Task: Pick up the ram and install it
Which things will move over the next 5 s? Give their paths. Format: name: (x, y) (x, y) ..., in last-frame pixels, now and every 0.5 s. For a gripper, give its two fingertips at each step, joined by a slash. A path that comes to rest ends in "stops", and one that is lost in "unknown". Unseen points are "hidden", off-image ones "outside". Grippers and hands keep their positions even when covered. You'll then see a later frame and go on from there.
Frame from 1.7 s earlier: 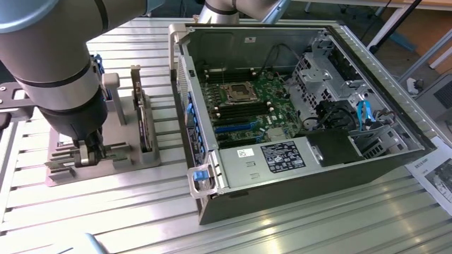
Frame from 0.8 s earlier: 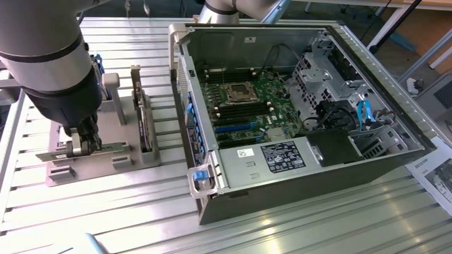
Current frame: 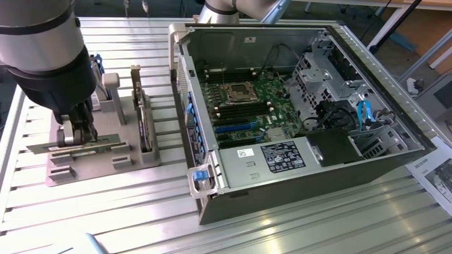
green RAM stick: (73, 144) (69, 138) (64, 131) (59, 125) (54, 117) (49, 107) (44, 97) (40, 87) (42, 84) (47, 83) (51, 82)
black robot gripper: (84, 143)/(84, 140) (81, 136)/(81, 133) (80, 129)/(80, 126) (76, 122)/(76, 119) (71, 113)/(71, 110) (65, 103)/(65, 99) (59, 92)/(59, 89) (53, 82)/(53, 78) (56, 79)/(56, 75) (61, 78)/(61, 74) (66, 77)/(66, 73)

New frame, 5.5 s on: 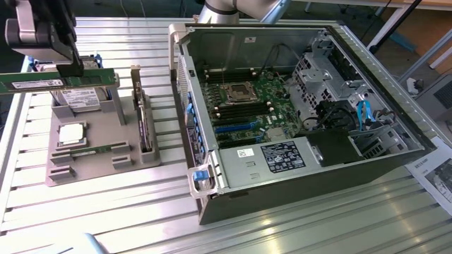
green RAM stick: (56, 80) (70, 80) (84, 79) (98, 78) (113, 77) (133, 76) (153, 75) (170, 74) (188, 73) (206, 72) (220, 72)
black robot gripper: (71, 75)/(71, 72) (87, 75)/(87, 71) (103, 74)/(102, 70) (118, 73)/(118, 70) (135, 72)/(134, 69) (154, 72)/(153, 68) (174, 71)/(173, 67) (191, 70)/(190, 66) (209, 69)/(207, 66) (226, 68)/(224, 65) (241, 67)/(239, 64)

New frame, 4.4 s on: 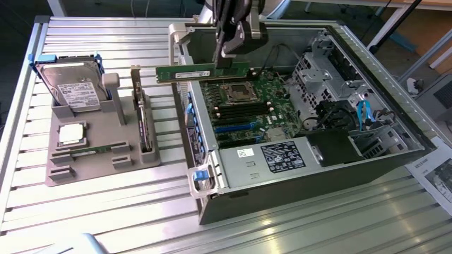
green RAM stick: (203, 73) (218, 72) (232, 71) (247, 71) (260, 70) (270, 69) (281, 68) (288, 68) (289, 69) (288, 71) (285, 75)
black robot gripper: (222, 68)/(221, 65) (238, 67)/(236, 64) (252, 66)/(250, 64) (268, 66)/(266, 63) (281, 66)/(279, 63) (291, 65)/(289, 62) (302, 64)/(300, 61) (309, 64)/(307, 61) (310, 65)/(308, 62) (308, 67)/(306, 64) (305, 72)/(302, 69)

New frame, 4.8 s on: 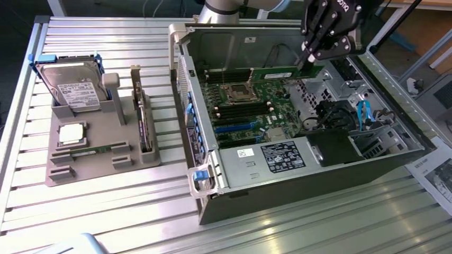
green RAM stick: (286, 74) (284, 78) (281, 82) (279, 86) (277, 89) (276, 92) (276, 92) (275, 93) (274, 93) (274, 93) (272, 89)
black robot gripper: (306, 70)/(304, 67) (303, 74)/(301, 72) (300, 79)/(298, 76) (297, 83)/(295, 80) (295, 86)/(293, 84) (294, 89)/(292, 86) (293, 89)/(291, 87) (292, 90)/(290, 87) (292, 90)/(289, 87) (291, 90)/(289, 87) (289, 87)/(287, 84)

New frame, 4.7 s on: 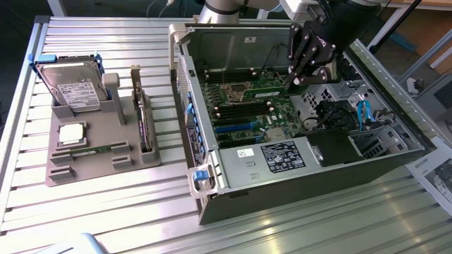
green RAM stick: (274, 92) (271, 87) (268, 83) (266, 78) (265, 76) (264, 75) (263, 73) stops
black robot gripper: (291, 90)/(289, 87) (288, 85)/(286, 82) (285, 80)/(283, 77) (282, 75)/(280, 72) (281, 73)/(279, 70) (280, 72)/(278, 69) (279, 70)/(277, 67) (278, 68)/(276, 66) stops

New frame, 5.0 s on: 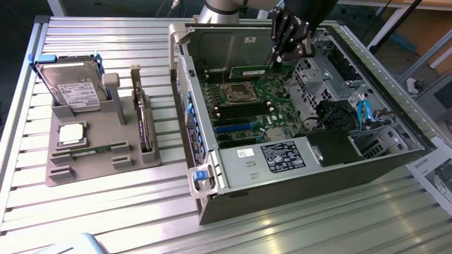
green RAM stick: (261, 71) (260, 75) (258, 79) (256, 83) (255, 85) (255, 87) (254, 90) (253, 92) (252, 94) (251, 96) (250, 97)
black robot gripper: (276, 68)/(274, 65) (274, 72)/(273, 69) (272, 76)/(271, 73) (270, 80)/(269, 77) (269, 82)/(268, 79) (268, 84)/(267, 82) (267, 87)/(266, 85) (266, 90)/(265, 87) (265, 92)/(264, 89) (264, 94)/(263, 91) (263, 95)/(262, 92)

